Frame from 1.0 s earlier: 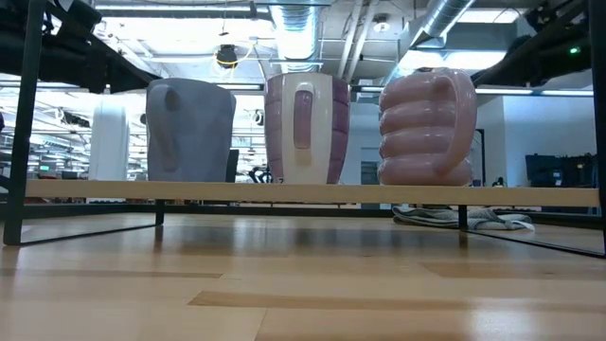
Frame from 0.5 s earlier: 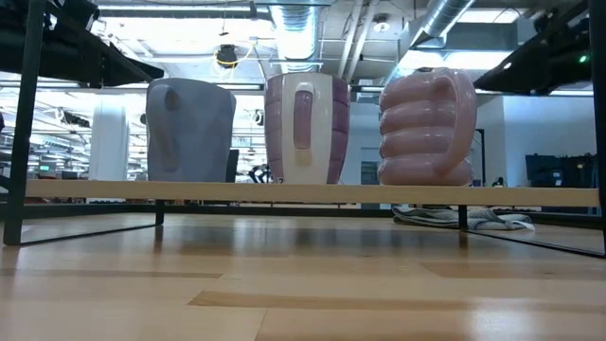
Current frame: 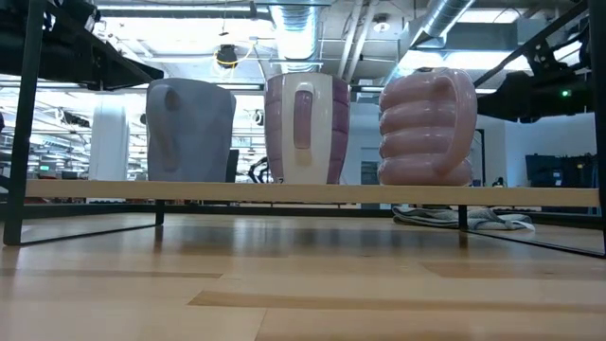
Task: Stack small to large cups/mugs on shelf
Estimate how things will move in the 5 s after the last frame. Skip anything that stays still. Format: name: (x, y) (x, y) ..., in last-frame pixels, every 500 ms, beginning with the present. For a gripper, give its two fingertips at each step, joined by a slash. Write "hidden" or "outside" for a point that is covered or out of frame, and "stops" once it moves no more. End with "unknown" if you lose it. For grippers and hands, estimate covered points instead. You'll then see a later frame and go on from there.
robot's left gripper: (163, 75)/(163, 74) (167, 90)/(167, 89) stops

